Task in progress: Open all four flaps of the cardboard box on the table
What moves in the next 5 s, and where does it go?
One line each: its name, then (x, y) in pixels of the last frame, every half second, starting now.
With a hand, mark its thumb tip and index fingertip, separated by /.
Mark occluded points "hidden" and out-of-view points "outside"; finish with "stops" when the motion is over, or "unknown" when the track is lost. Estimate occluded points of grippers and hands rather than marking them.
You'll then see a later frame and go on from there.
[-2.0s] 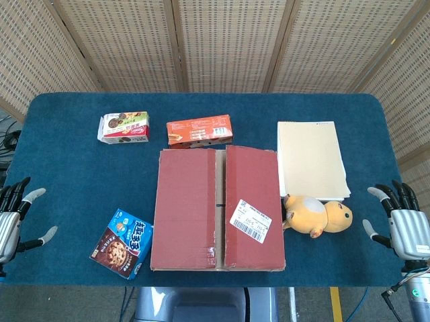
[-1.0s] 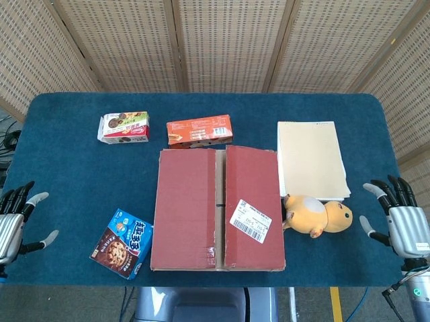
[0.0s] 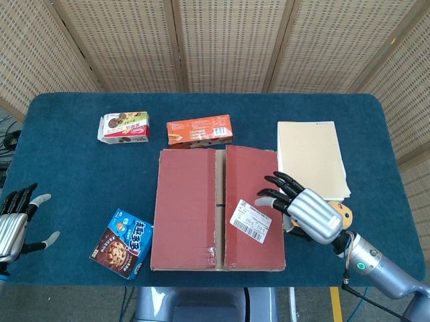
red cardboard box: (218, 209) (218, 209) (218, 209) (218, 209) (219, 209) (219, 209) (218, 209) (221, 208) (237, 208) (248, 210) (240, 211)
left hand: (58, 233)/(50, 195) (60, 233)/(52, 197) (58, 235)/(50, 199) (59, 235)/(51, 199) (60, 235)/(53, 199) (62, 233)/(55, 197) (65, 231)/(58, 194) (67, 230)/(61, 192) (67, 229)/(61, 192) (74, 228)/(72, 190) (91, 225)/(98, 189)
right hand: (286, 217)/(255, 202) (259, 231)/(228, 219) (243, 235)/(216, 227) (239, 234)/(214, 227) (241, 232)/(218, 225) (250, 228)/(228, 221) (268, 214)/(245, 204) (290, 199)/(268, 186) (317, 184)/(296, 171) (343, 177)/(324, 161) (360, 175)/(341, 156)

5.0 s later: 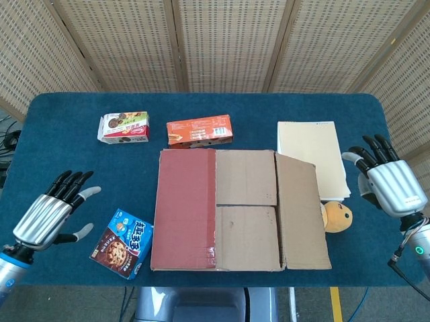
red cardboard box: (239, 211) (239, 211) (239, 211) (239, 211) (239, 211) (239, 211) (239, 210) (235, 209) (229, 210) (224, 212) (220, 212)
left hand: (92, 225)/(100, 188) (130, 215)/(158, 196) (181, 218)/(212, 207) (203, 218)/(226, 211) (212, 216)/(229, 212) (209, 212)/(221, 207) (199, 204)/(209, 198) (165, 189)/(176, 184) (127, 182)/(138, 176) (104, 183)/(113, 174) (135, 204)/(151, 158)
right hand: (361, 175)/(343, 156) (370, 186)/(352, 165) (373, 189)/(356, 167) (376, 188)/(359, 167) (379, 189)/(362, 167) (378, 188)/(362, 166) (375, 187)/(358, 164) (371, 185)/(354, 162) (367, 184)/(350, 162) (365, 185)/(347, 162) (370, 186)/(353, 163)

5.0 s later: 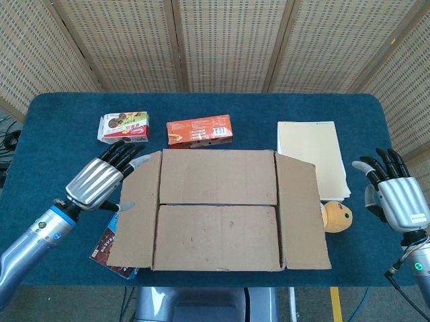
red cardboard box: (220, 212) (220, 212) (220, 212) (220, 212) (220, 212) (220, 212) (220, 200) (220, 199) (220, 206) stops
left hand: (133, 203)/(149, 157) (163, 211)/(181, 168) (172, 210)/(189, 165) (180, 207)/(196, 164) (186, 203)/(201, 158) (172, 178)/(185, 125) (160, 130)/(161, 84) (156, 127)/(154, 87) (165, 164)/(163, 143) (166, 197)/(162, 183) (171, 209)/(169, 196)
right hand: (370, 186)/(353, 163) (374, 187)/(357, 164) (365, 195)/(349, 173) (363, 199)/(347, 177) (361, 203)/(345, 181) (361, 203)/(345, 181) (363, 204)/(347, 182) (366, 205)/(349, 183) (363, 206)/(346, 183) (363, 207)/(347, 185) (366, 207)/(349, 185)

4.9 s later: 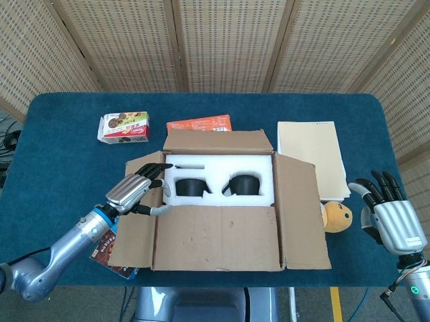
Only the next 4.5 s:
red cardboard box: (220, 206) (221, 206) (220, 206) (220, 206) (220, 206) (220, 206) (220, 218) (220, 225) stops
left hand: (170, 207)/(169, 195) (174, 214)/(171, 201) (181, 221)/(177, 205) (185, 223)/(182, 206) (178, 219)/(183, 209) (165, 235)/(187, 233) (148, 284)/(179, 290) (145, 293)/(173, 290) (136, 256)/(150, 225) (81, 222)/(77, 192)
right hand: (365, 207)/(349, 185) (368, 207)/(351, 184) (373, 207)/(357, 184) (375, 207)/(359, 183) (370, 205)/(353, 182) (367, 205)/(350, 182) (368, 205)/(351, 182) (369, 205)/(352, 182) (370, 205)/(355, 180) (376, 208)/(365, 178)

